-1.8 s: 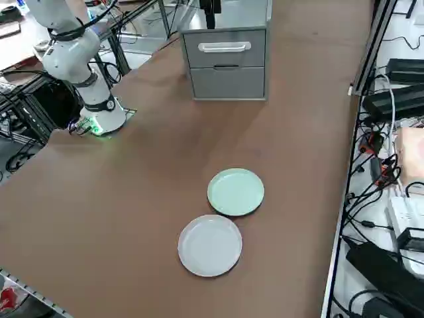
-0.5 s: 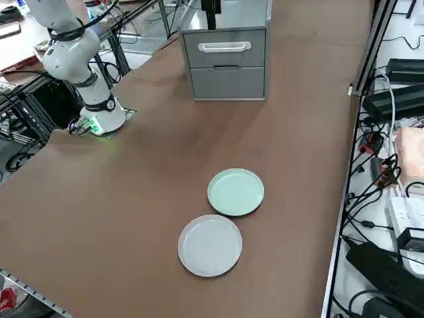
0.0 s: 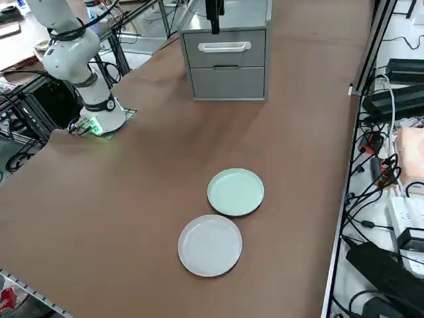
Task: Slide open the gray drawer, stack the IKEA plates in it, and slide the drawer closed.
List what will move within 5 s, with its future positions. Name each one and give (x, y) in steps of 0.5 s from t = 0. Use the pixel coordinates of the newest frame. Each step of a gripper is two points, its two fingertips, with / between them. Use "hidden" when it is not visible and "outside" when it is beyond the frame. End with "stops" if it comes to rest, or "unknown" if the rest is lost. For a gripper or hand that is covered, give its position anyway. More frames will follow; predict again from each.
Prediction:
gripper: (216, 33)/(222, 14) (224, 40)/(229, 23) (232, 43)/(232, 42) (233, 38)/(233, 38) (232, 41)/(232, 41) (232, 43)/(232, 43) (232, 45)/(232, 42) (232, 47)/(232, 43) (231, 52)/(232, 45) (231, 52)/(232, 46) (231, 56)/(232, 49)

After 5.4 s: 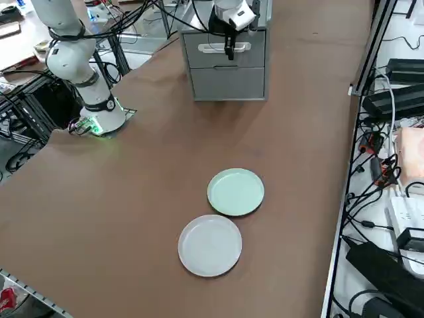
gray drawer with white handle: (225, 48) (223, 53) (222, 57) (219, 63) (217, 69) stops
gripper: (232, 57)/(233, 51) (231, 67)/(232, 60) (229, 77)/(231, 69) (226, 87)/(229, 77) (222, 100)/(226, 88) (221, 102)/(226, 87) (223, 98)/(229, 76) (212, 112)/(222, 90) (197, 163)/(216, 145) (192, 190)/(212, 176) (193, 205)/(213, 194)

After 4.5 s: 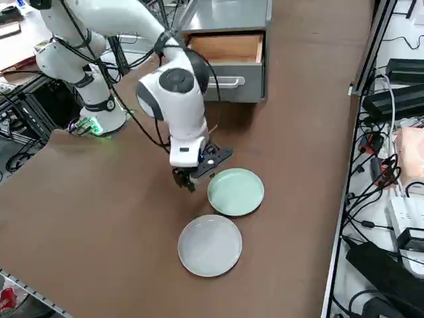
mint green plate: (236, 192) (236, 192) (236, 192) (236, 190) (237, 186) (238, 183) (239, 130) (240, 78) (234, 58) (227, 49) (221, 45)
gripper: (192, 190)/(212, 176) (193, 205)/(213, 194) (199, 207)/(216, 198) (207, 204)/(211, 202) (211, 202)/(212, 202) (215, 188)/(215, 188) (215, 144)/(215, 144) (212, 90)/(212, 90) (213, 54)/(213, 54) (208, 51)/(208, 51) (209, 49)/(209, 49)

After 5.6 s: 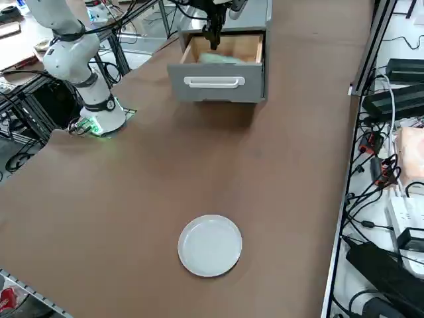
white plate: (210, 245) (210, 245) (210, 245) (210, 245) (210, 245) (210, 245) (210, 245) (210, 244) (211, 244) (215, 227) (223, 195)
gripper: (215, 47)/(216, 45) (216, 52)/(224, 39) (200, 77)/(216, 62) (191, 138)/(214, 122) (178, 190)/(206, 179) (166, 221)/(193, 214) (167, 235)/(192, 231) (168, 242)/(189, 239) (176, 244)/(188, 243) (183, 245)/(183, 245) (189, 226)/(189, 226)

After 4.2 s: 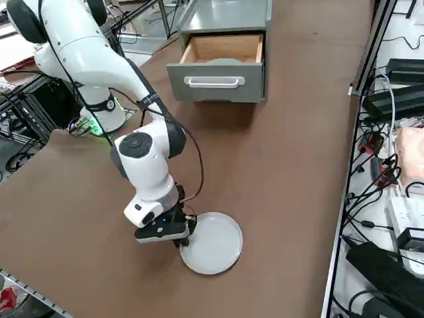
white plate: (211, 243) (219, 211) (227, 179) (231, 132) (232, 69) (227, 50) (221, 46) (221, 52) (221, 58) (222, 63) (223, 68)
gripper: (181, 245)/(183, 244) (185, 240)/(185, 240) (197, 203)/(197, 203) (202, 145)/(202, 145) (211, 86)/(211, 86) (212, 62)/(212, 62) (214, 59)/(214, 59) (216, 55)/(216, 55) (218, 49)/(218, 49) (220, 57)/(222, 50) (222, 61)/(225, 44)

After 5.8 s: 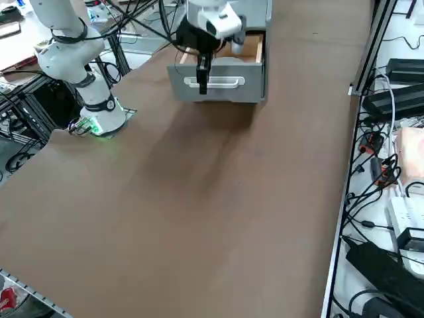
gray drawer with white handle: (217, 69) (218, 65) (220, 62) (221, 58) (223, 53) (224, 50) stops
gripper: (203, 92)/(206, 81) (211, 99)/(211, 98) (222, 90)/(222, 89) (228, 76)/(228, 75) (230, 66)/(230, 66) (230, 62)/(231, 61) (231, 60)/(231, 59) (230, 60)/(231, 59) (233, 60)/(233, 58) (233, 61)/(234, 53) (228, 52)/(233, 35)

